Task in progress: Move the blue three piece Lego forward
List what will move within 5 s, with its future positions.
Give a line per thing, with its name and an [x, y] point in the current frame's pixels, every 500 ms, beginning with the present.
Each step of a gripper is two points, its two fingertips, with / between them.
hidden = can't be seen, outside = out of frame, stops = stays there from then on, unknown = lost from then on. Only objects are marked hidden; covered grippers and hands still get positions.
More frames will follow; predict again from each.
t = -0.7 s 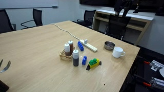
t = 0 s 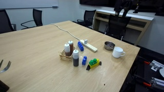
long blue Lego block: [80, 46] [80, 46] [80, 46] [80, 46] [80, 46] [80, 46] [80, 46] [80, 46] [81, 46] [80, 46] [79, 42]
gripper: [123, 17]/[116, 18] [117, 24]/[110, 26] [108, 31]/[101, 33] [108, 31]/[100, 33] [98, 35]/[90, 36] [90, 39]/[82, 39] [87, 41]/[80, 42] [87, 43]/[80, 45] [86, 44]/[79, 46] [83, 47]/[80, 48] [81, 42]/[78, 43]

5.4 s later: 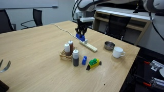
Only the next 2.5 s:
long blue Lego block: [80, 38] [91, 39] [103, 48] [115, 58] [107, 59] [107, 60]
gripper: [83, 37]/[81, 38] [93, 38]/[92, 39] [110, 49]/[110, 50] [120, 57]/[120, 59] [111, 57]/[110, 59] [111, 55]/[110, 59]

